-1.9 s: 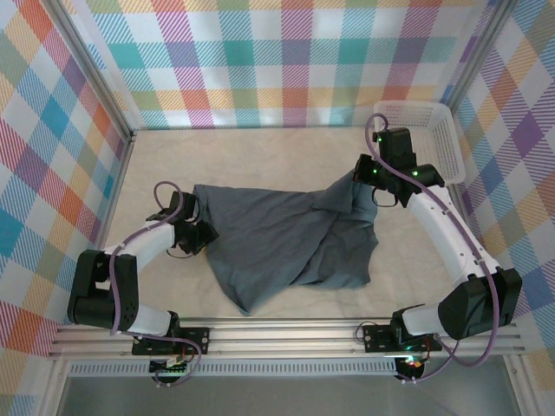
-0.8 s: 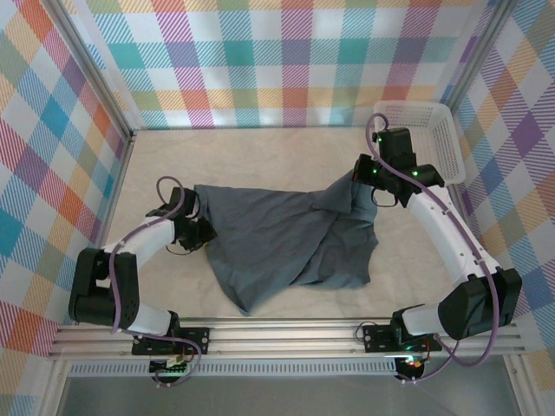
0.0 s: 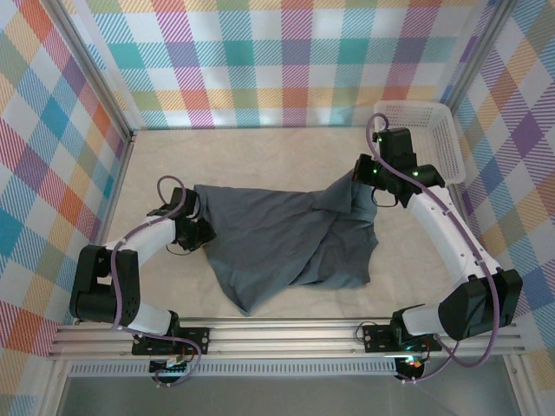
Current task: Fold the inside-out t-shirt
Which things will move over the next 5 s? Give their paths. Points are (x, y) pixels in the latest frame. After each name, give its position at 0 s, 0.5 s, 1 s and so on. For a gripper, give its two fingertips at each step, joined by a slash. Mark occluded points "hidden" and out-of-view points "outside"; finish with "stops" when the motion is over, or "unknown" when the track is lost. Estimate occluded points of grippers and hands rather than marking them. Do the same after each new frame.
grey-blue t-shirt: (284, 237) (284, 237) (284, 237) (285, 237) (289, 231) (292, 227) (291, 228) (291, 228) (291, 228) (291, 228) (285, 180)
robot's left gripper: (205, 241)/(211, 237) (204, 244)/(213, 239) (209, 240)/(213, 238) (213, 232)/(213, 232) (190, 188)/(190, 188) (195, 219)/(200, 216) (188, 227)/(197, 221) (189, 222)/(200, 214) (195, 211)/(199, 207) (199, 208)/(204, 204) (190, 167)/(190, 167)
robot's right gripper: (359, 168)/(359, 168) (359, 168)/(359, 168) (359, 168)/(359, 168) (359, 168)/(359, 168) (373, 144)/(374, 144) (380, 154)/(380, 154) (375, 158)/(375, 158) (373, 159)/(373, 159) (370, 160)/(371, 160) (370, 160)/(370, 160) (383, 128)/(383, 128)

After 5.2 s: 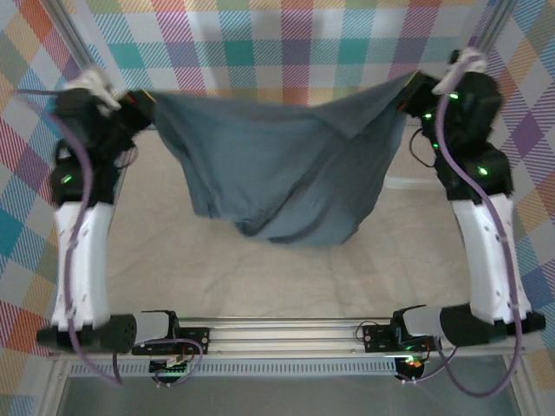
grey-blue t-shirt: (283, 159) (273, 126) (291, 164) (274, 225) (272, 228) (271, 220) (269, 208) (268, 203) (268, 203) (272, 200) (279, 196)
robot's left gripper: (146, 96)/(146, 96) (55, 85)/(55, 84) (99, 79)/(99, 79) (153, 116)/(164, 108) (209, 179)/(210, 179) (197, 201)/(198, 201) (199, 171)/(203, 168) (187, 196)/(199, 188) (191, 253)/(206, 246) (203, 250)/(218, 245) (198, 248)/(199, 248)
robot's right gripper: (419, 75)/(419, 75) outside outside (337, 73)/(357, 71) (347, 163)/(347, 163) (332, 205)/(332, 205) (324, 162)/(324, 162) (362, 228)/(371, 232) (349, 239)/(357, 242) (352, 231)/(352, 231) (358, 227)/(359, 227)

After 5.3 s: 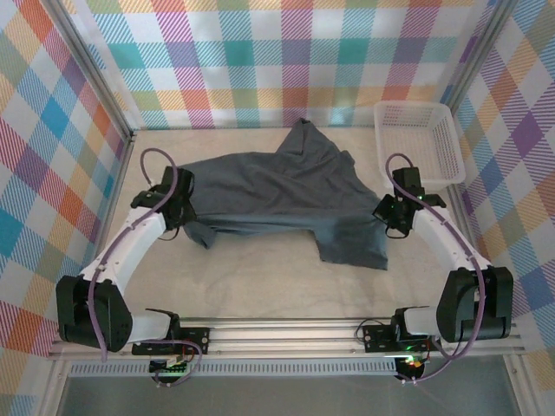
grey-blue t-shirt: (284, 193) (284, 196) (284, 196) (284, 196) (283, 196) (293, 192) (306, 187) (317, 184) stops
robot's left gripper: (176, 218)/(176, 218) (186, 215)/(197, 211) (193, 224)/(204, 220) (192, 227)/(198, 226) (194, 222)/(194, 222) (135, 148)/(135, 148) (154, 152)/(158, 148) (228, 202)/(236, 197) (233, 199)/(243, 194) (239, 198)/(244, 195) (241, 196)/(245, 194)
robot's right gripper: (385, 217)/(385, 217) (371, 222)/(371, 222) (368, 222)/(368, 222) (368, 221)/(368, 221) (368, 220)/(369, 220) (390, 155)/(390, 155) (387, 149)/(387, 149) (376, 197)/(376, 197) stops

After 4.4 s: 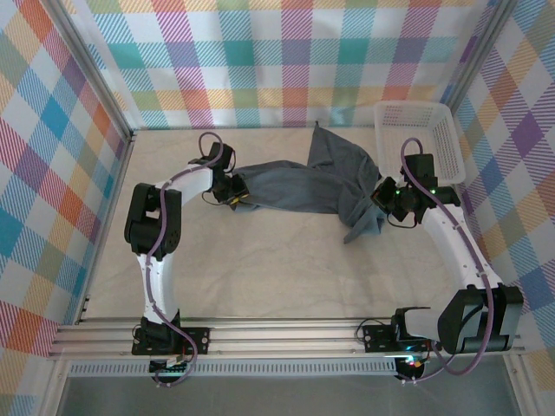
grey-blue t-shirt: (317, 184) (317, 184) (317, 184) (316, 184) (277, 150) (286, 140) (289, 149) (291, 158) (289, 168) (279, 181) (277, 184)
robot's left gripper: (238, 198)/(244, 195) (241, 198)/(245, 195) (240, 197)/(246, 194) (243, 195)/(244, 195) (167, 98)/(167, 97) (91, 74)/(91, 74) (113, 46)/(113, 46) (98, 42)/(98, 41) (179, 214)/(179, 213) (166, 224)/(176, 213) (205, 204)/(218, 197)
robot's right gripper: (374, 199)/(374, 199) (374, 199)/(374, 199) (374, 199)/(374, 199) (375, 197)/(375, 197) (406, 122)/(406, 122) (465, 64)/(465, 65) (420, 12)/(420, 12) (422, 5)/(422, 5) (356, 202)/(356, 202) (363, 206)/(373, 216) (357, 241)/(372, 252)

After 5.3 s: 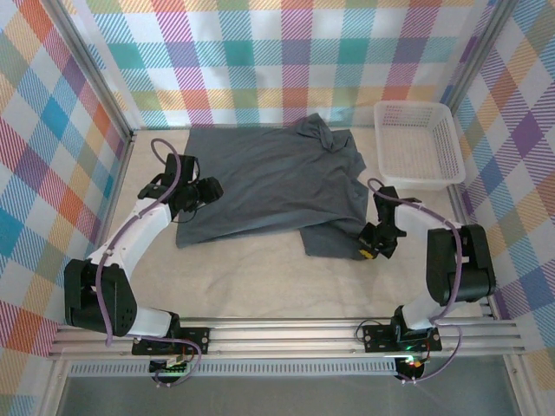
grey-blue t-shirt: (277, 184) (283, 195) (283, 203) (283, 210) (279, 224) (279, 224) (279, 224) (279, 224) (279, 224) (280, 218) (281, 213)
robot's left gripper: (203, 198)/(217, 191) (199, 196)/(214, 190) (208, 207)/(208, 207) (191, 231)/(192, 231) (175, 244)/(185, 234) (159, 253)/(171, 241) (166, 277)/(177, 266) (173, 290)/(182, 279) (175, 294)/(179, 288) (170, 281)/(170, 281) (171, 240)/(171, 240)
robot's right gripper: (365, 254)/(365, 254) (373, 273)/(385, 283) (353, 216)/(353, 216) (349, 245)/(353, 247) (354, 245)/(366, 252) (368, 278)/(379, 286) (367, 254)/(367, 254) (361, 250)/(361, 250) (361, 253)/(361, 253) (377, 277)/(377, 277) (379, 244)/(379, 244)

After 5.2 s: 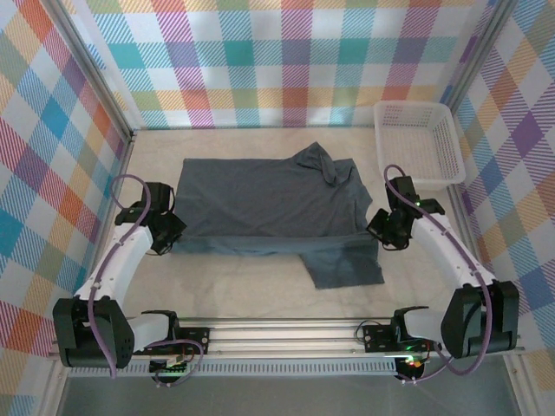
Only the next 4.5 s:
grey-blue t-shirt: (282, 211) (280, 208) (279, 206) (278, 206) (275, 203) (275, 208) (274, 231) (275, 240) stops
robot's left gripper: (171, 237)/(171, 237) (174, 232)/(176, 230) (168, 215)/(180, 205) (179, 217)/(192, 209) (186, 219)/(199, 212) (201, 215)/(202, 215) (196, 254)/(196, 254) (191, 228)/(205, 219) (193, 220)/(209, 212) (192, 226)/(209, 218)
robot's right gripper: (378, 236)/(378, 236) (369, 222)/(372, 225) (370, 248)/(382, 258) (342, 246)/(342, 246) (347, 166)/(353, 173) (356, 221)/(356, 222) (362, 250)/(362, 250) (339, 198)/(350, 202) (327, 206)/(328, 206) (325, 147)/(338, 144)

